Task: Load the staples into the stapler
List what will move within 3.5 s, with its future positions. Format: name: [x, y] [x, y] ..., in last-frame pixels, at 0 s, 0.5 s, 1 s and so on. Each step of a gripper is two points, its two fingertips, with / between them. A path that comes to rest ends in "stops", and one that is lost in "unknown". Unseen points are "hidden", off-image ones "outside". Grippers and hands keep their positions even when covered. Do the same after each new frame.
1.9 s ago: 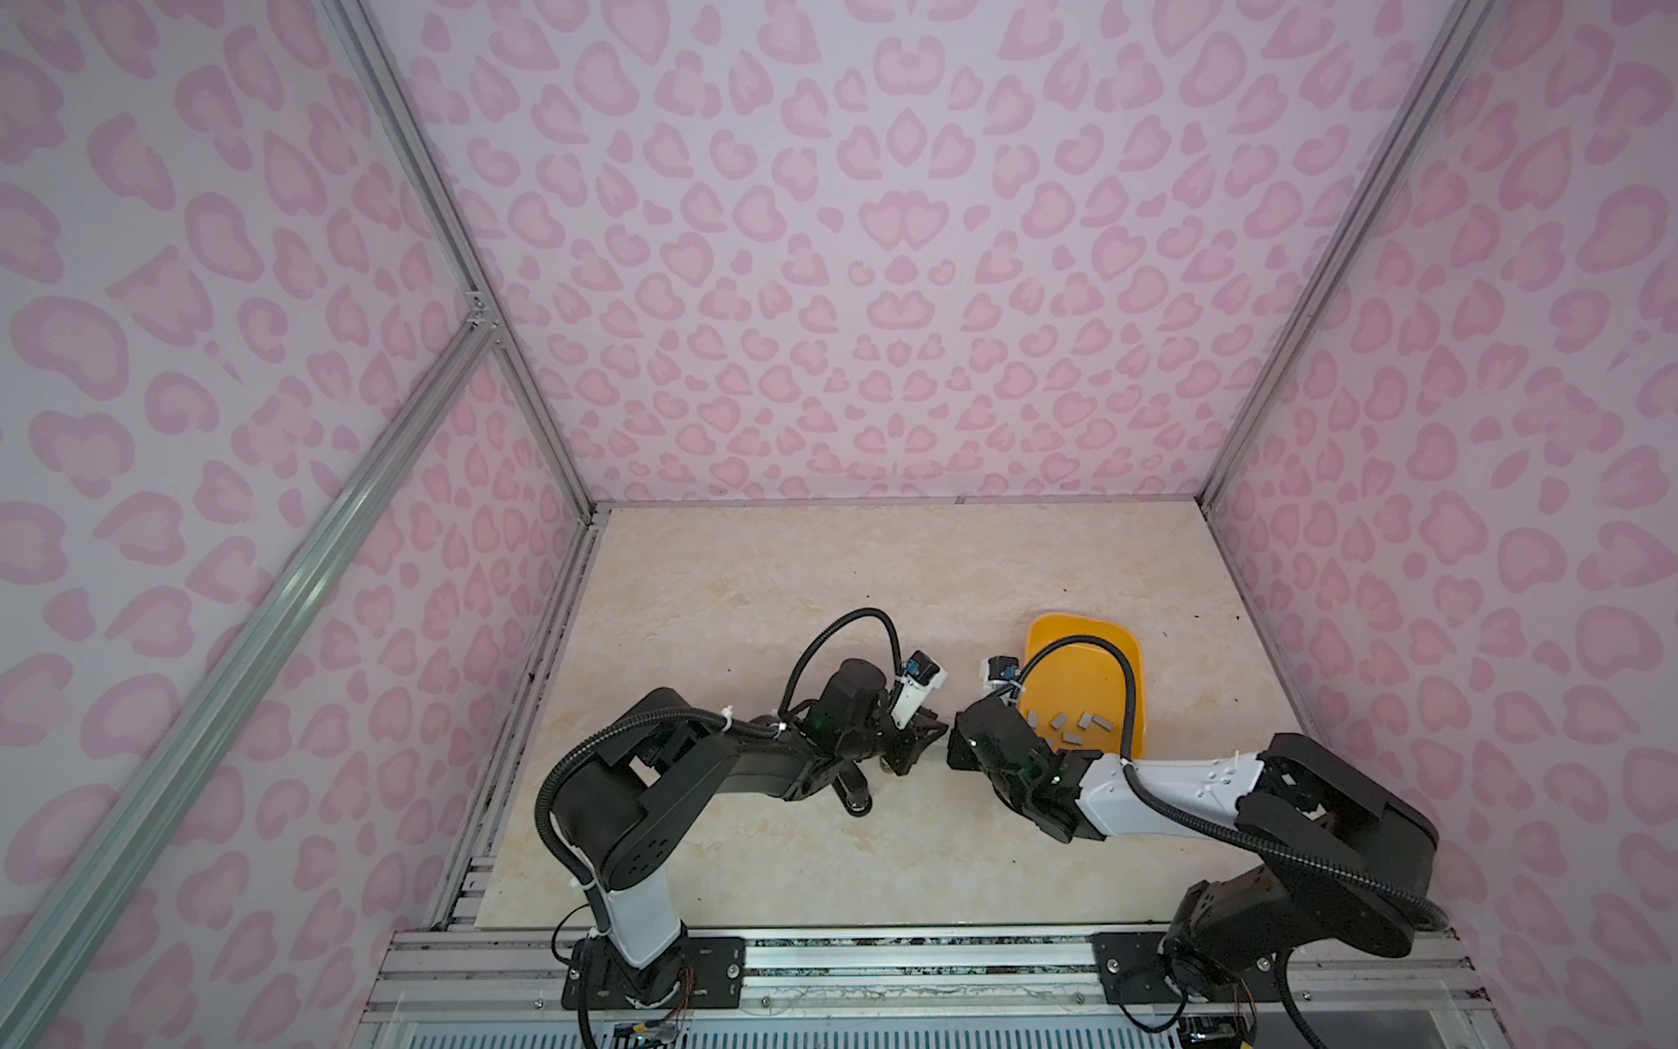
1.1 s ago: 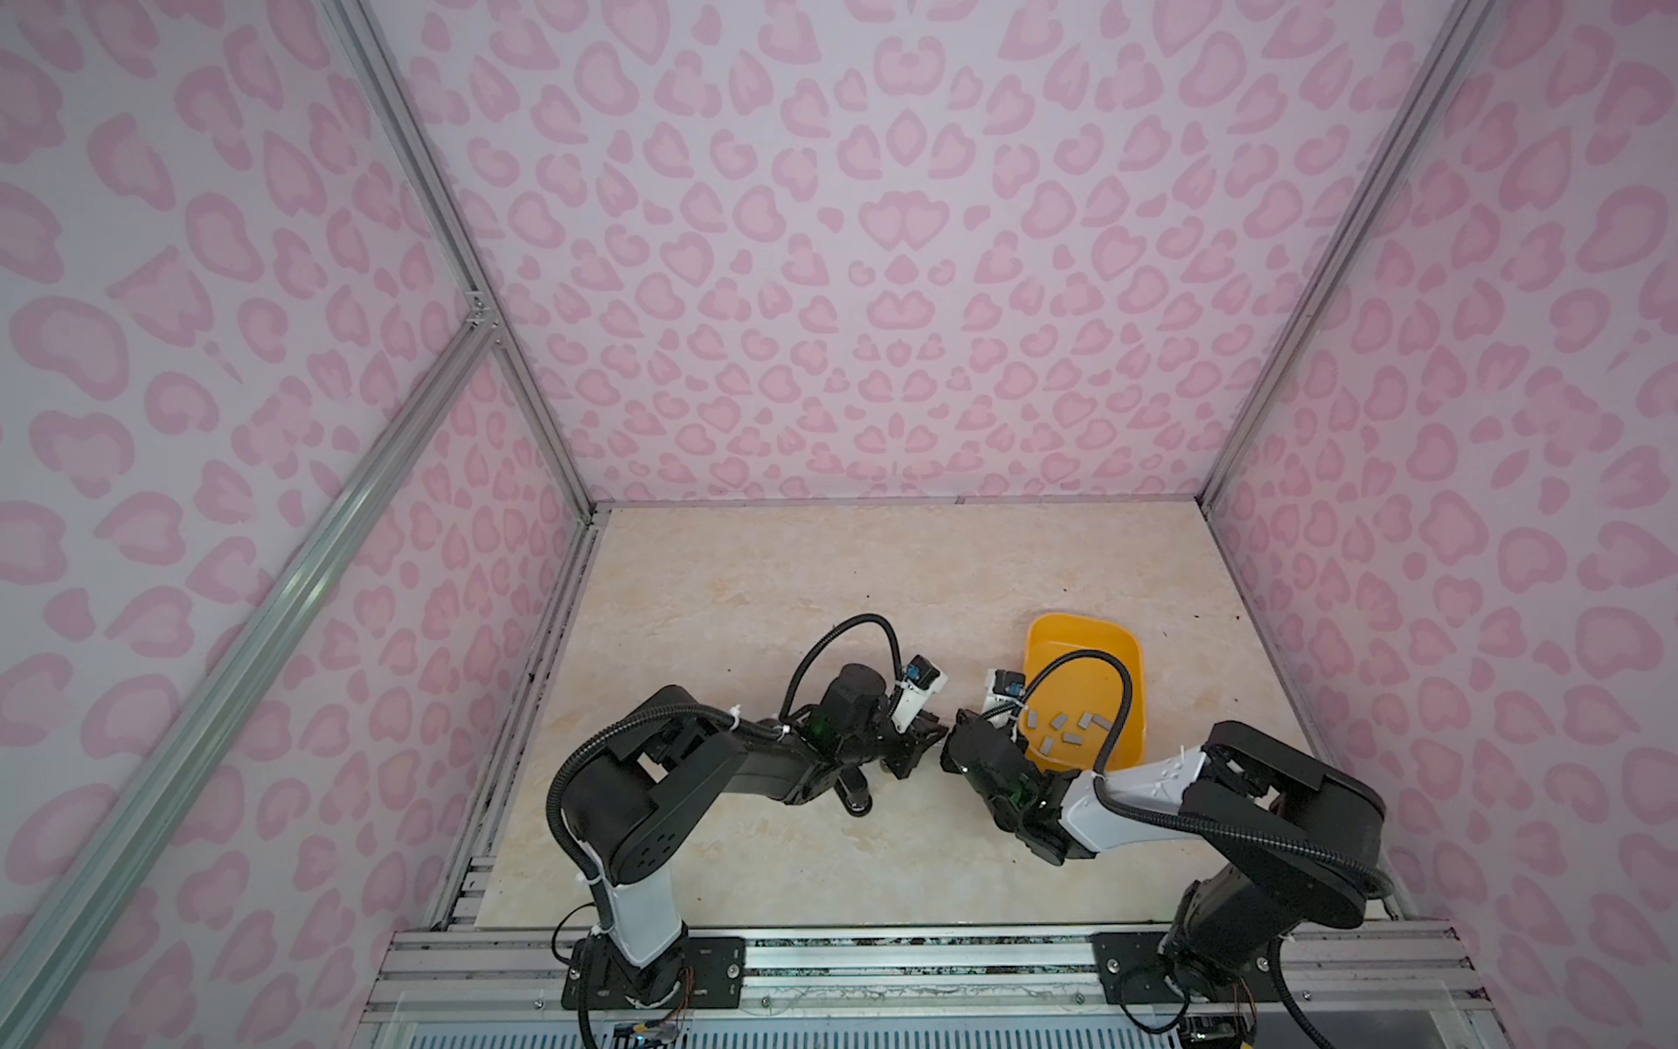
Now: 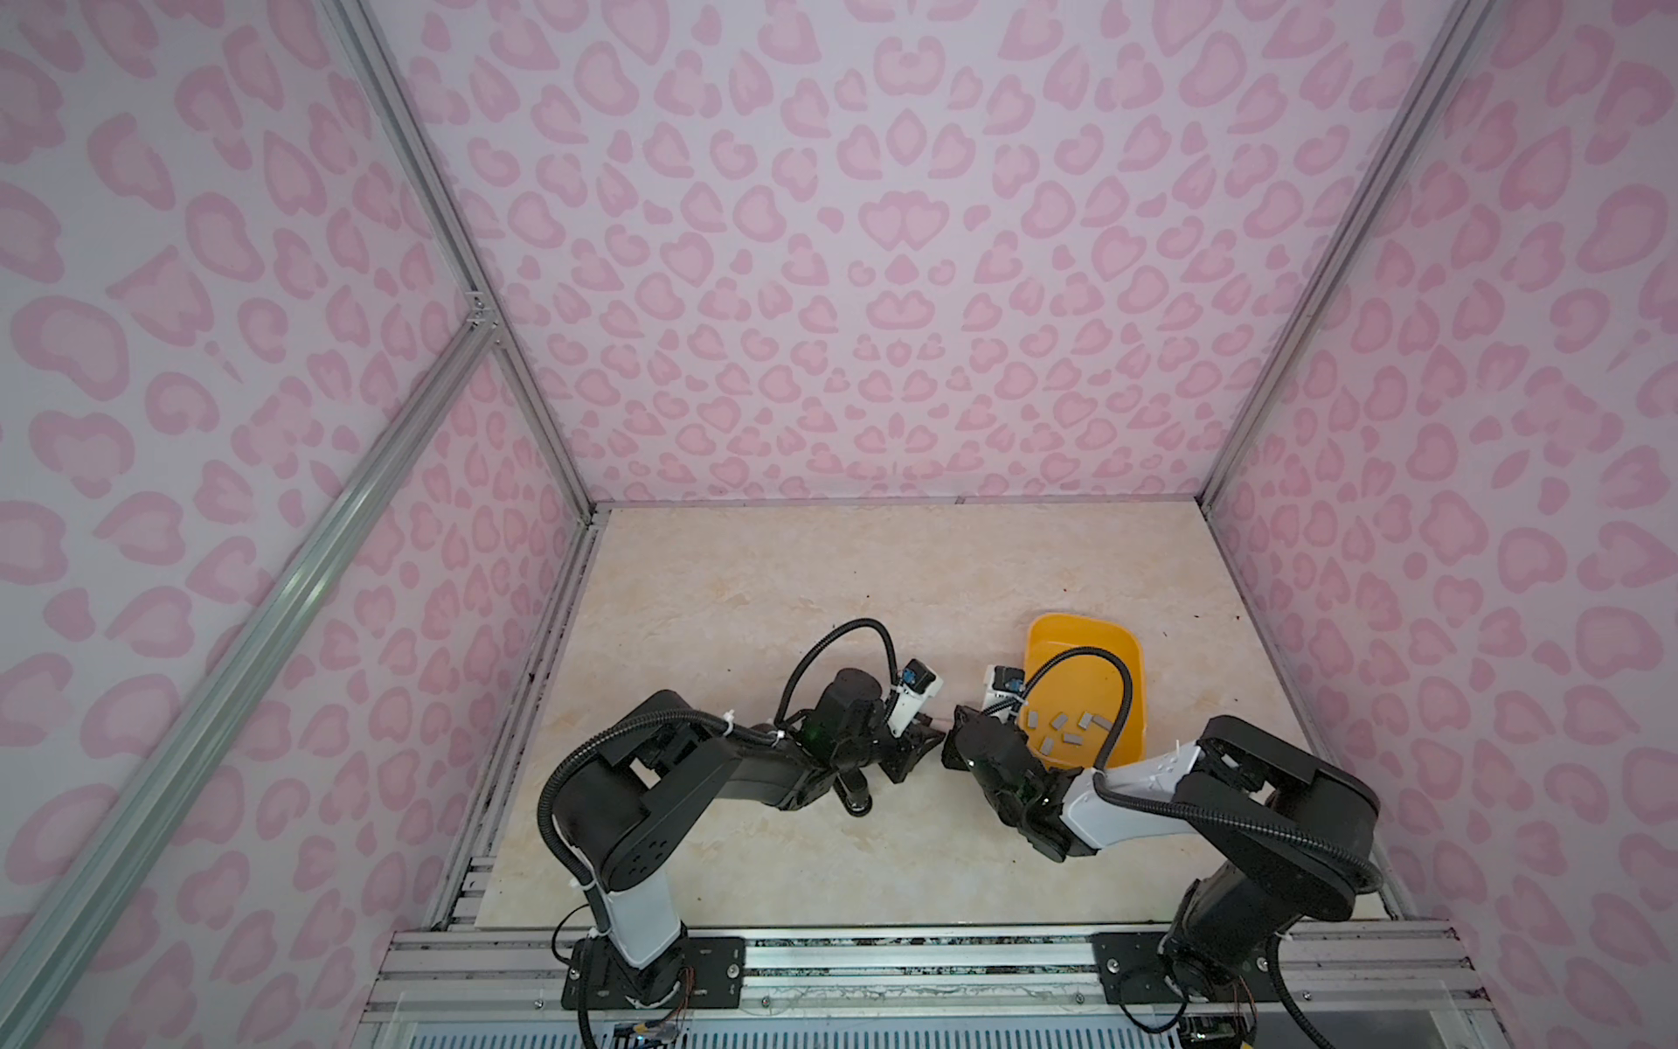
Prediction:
robot's left gripper: [933, 725]/[945, 739] [928, 726]/[946, 749] [931, 721]/[947, 741] [935, 720]/[949, 739] [935, 721]/[950, 740] [888, 633]/[924, 657] [645, 664]/[696, 652] [633, 655]/[677, 644]
robot's right gripper: [959, 717]/[964, 717] [957, 716]/[962, 717] [954, 711]/[961, 711] [961, 716]/[968, 717] [969, 724]/[974, 725] [1008, 618]/[1045, 629] [1233, 704]/[1284, 740] [1175, 646]/[1229, 672]

